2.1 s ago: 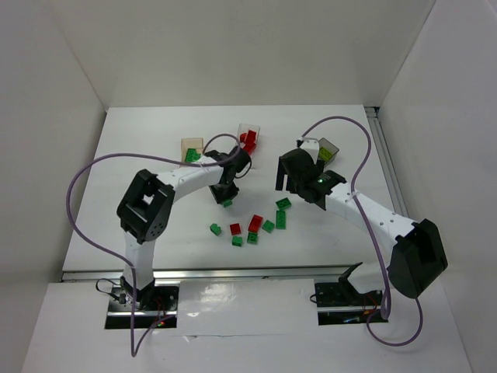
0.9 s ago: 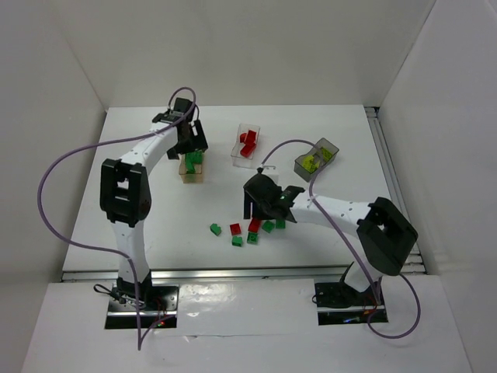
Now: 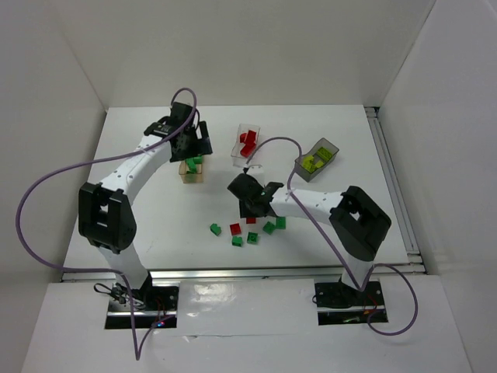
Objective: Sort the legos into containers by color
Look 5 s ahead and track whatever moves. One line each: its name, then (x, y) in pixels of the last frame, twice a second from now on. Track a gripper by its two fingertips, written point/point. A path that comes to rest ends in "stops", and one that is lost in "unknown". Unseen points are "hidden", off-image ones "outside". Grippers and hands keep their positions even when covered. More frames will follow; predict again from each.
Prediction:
long red brick: (251, 217) (246, 152) (242, 148) (242, 148) (242, 148) (242, 148) (242, 148) (242, 148) hidden hidden (242, 148)
small notched green brick: (215, 229) (215, 229) (215, 229) (215, 229) (214, 228) (205, 215) (192, 169) stops
square red brick: (235, 229) (235, 229) (235, 229) (235, 229) (235, 229) (235, 229) (235, 229) (235, 229) hidden hidden (244, 162)
robot's left gripper: (184, 158)/(208, 153) (170, 170)/(194, 164) (182, 198)/(206, 193) (201, 232)/(223, 231) (209, 230)/(222, 225) (201, 214)/(207, 211) (181, 160)/(186, 157) (176, 152)/(198, 141) (165, 166)/(188, 156) (177, 201)/(198, 195) (190, 209)/(210, 205)
robot's right gripper: (246, 211)/(256, 211) (250, 149)/(259, 149) (236, 136)/(253, 136) (266, 154)/(283, 155) (266, 175)/(283, 177) (233, 216)/(254, 212) (225, 228)/(245, 222) (228, 226)/(236, 223) (228, 191)/(237, 189) (241, 143)/(249, 142) (250, 147)/(263, 147)

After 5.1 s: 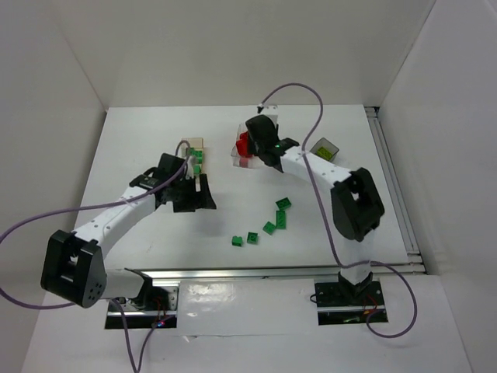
small green brick: (237, 241) (237, 241) (235, 238) (219, 211) (193, 161) (196, 161) (197, 163) (197, 163) (197, 163) hidden (197, 163)
rectangular green brick: (283, 204) (283, 204) (283, 204) (283, 204) (283, 204) (283, 204) (278, 205) (270, 207) stops
long green brick: (280, 220) (280, 220) (280, 220) (280, 220) (280, 220) (280, 220) (280, 220) (280, 220) (280, 220) (282, 218) (296, 209)
robot's left gripper: (196, 210)/(215, 207) (227, 233)/(247, 241) (232, 237)/(240, 240) (212, 199)/(219, 200) (185, 148)/(193, 147) (178, 149)/(201, 146) (181, 148)/(206, 145) (163, 161)/(189, 156) (175, 169)/(201, 166) (215, 219)/(238, 221) (239, 236)/(263, 242)
robot's right gripper: (254, 145)/(266, 145) (285, 186)/(305, 189) (283, 192)/(303, 196) (279, 201)/(297, 203) (275, 205)/(295, 207) (273, 209)/(293, 212) (267, 198)/(279, 199) (247, 189)/(260, 189) (272, 201)/(295, 201) (277, 218)/(289, 220) (294, 204)/(301, 206)

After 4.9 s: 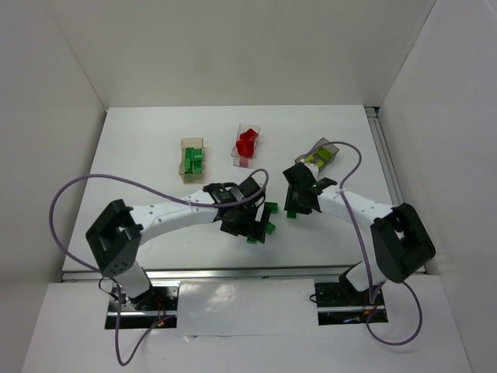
rectangular green brick: (270, 207) (270, 207) (270, 207) (270, 207) (270, 207) (270, 207) (270, 207) (270, 207) (269, 206) (242, 185) (198, 159)
long green brick: (292, 211) (315, 201) (304, 199) (271, 176) (224, 143) (189, 151) (189, 151) (189, 151) hidden (189, 151) (189, 151)
square green brick: (252, 238) (252, 238) hidden (197, 156) (198, 157) (198, 157) (198, 157) hidden (198, 157) (198, 157) hidden
robot's left gripper: (238, 234)/(262, 240) (247, 236)/(256, 239) (212, 187)/(221, 187) (180, 155)/(201, 150) (143, 141)/(167, 130) (120, 161)/(144, 146) (162, 173)/(187, 166) (179, 178)/(205, 174) (182, 176)/(208, 174) (157, 172)/(183, 165) (136, 186)/(159, 172)
robot's right gripper: (289, 208)/(297, 210) (315, 198)/(323, 201) (298, 198)/(306, 200) (269, 175)/(277, 176) (218, 142)/(226, 141) (185, 149)/(204, 145) (242, 165)/(265, 163) (262, 208)/(286, 208) (263, 209)/(275, 208) (229, 179)/(242, 178) (190, 158)/(204, 156)

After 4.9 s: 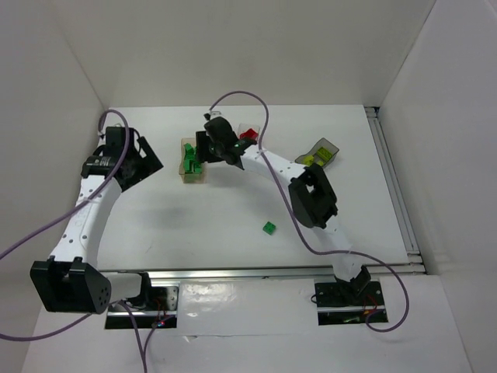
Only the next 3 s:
square green brick: (269, 228) (269, 228) (269, 228) (269, 228) (257, 218) (217, 176) (193, 152)
robot's left gripper: (135, 181)/(158, 167) (150, 191)/(174, 179) (225, 213)/(249, 219) (262, 226)/(282, 237) (258, 222)/(265, 226) (198, 162)/(206, 162) (178, 150)/(200, 146)
robot's right gripper: (196, 158)/(208, 157) (212, 171)/(231, 168) (304, 176)/(326, 185) (325, 187)/(347, 199) stops

